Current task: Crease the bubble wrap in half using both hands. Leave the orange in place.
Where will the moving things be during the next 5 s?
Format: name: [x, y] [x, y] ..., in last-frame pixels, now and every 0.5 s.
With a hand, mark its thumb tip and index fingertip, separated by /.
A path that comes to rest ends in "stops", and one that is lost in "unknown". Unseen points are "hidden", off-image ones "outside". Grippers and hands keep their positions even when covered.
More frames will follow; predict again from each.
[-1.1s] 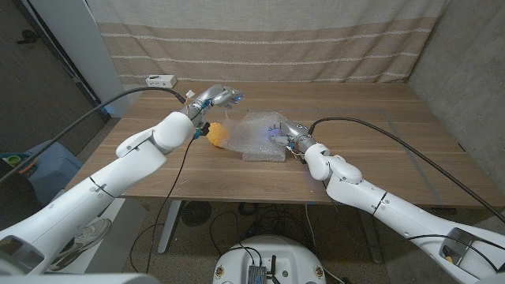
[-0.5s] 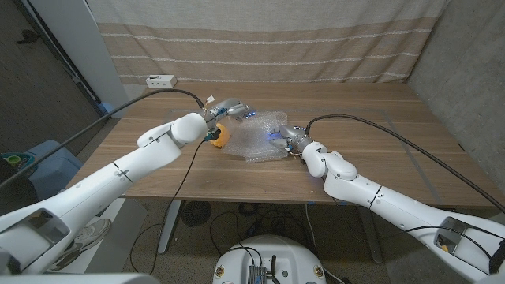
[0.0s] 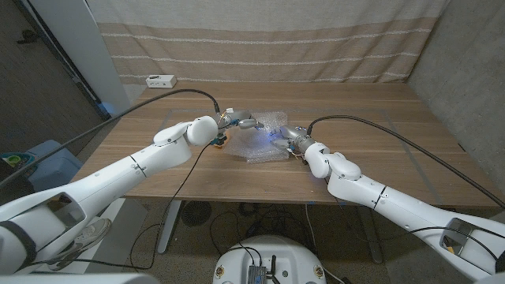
left hand: [259, 127]/[263, 125] [266, 134]/[260, 130] [267, 136]/[260, 133] [267, 136]/[261, 132] [268, 135]/[261, 132] [269, 134]/[262, 131] [270, 134]/[263, 131] [271, 133]/[264, 130] [272, 132]/[264, 130] [273, 131]/[266, 129] [272, 125]/[269, 122]
right hand: [273, 142]/[271, 133] [274, 129]/[272, 121] [273, 124]/[273, 118] [274, 128]/[275, 123] [278, 124]/[277, 119] [280, 124]/[278, 121] [276, 133]/[277, 128] [272, 141]/[275, 134] [275, 142]/[277, 136] [276, 135]/[279, 129] [284, 116]/[281, 113]

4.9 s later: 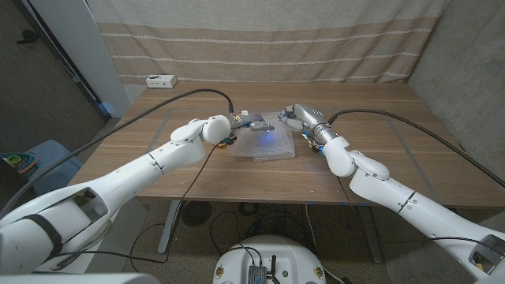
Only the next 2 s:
left hand: [274, 129]/[267, 125] [266, 112]/[273, 108] [259, 106]/[267, 99] [251, 102]/[258, 91] [247, 100]/[253, 86]
right hand: [282, 119]/[279, 117] [295, 105]/[292, 100] [305, 101]/[302, 92] [314, 99]/[311, 87] [319, 99]/[317, 84]

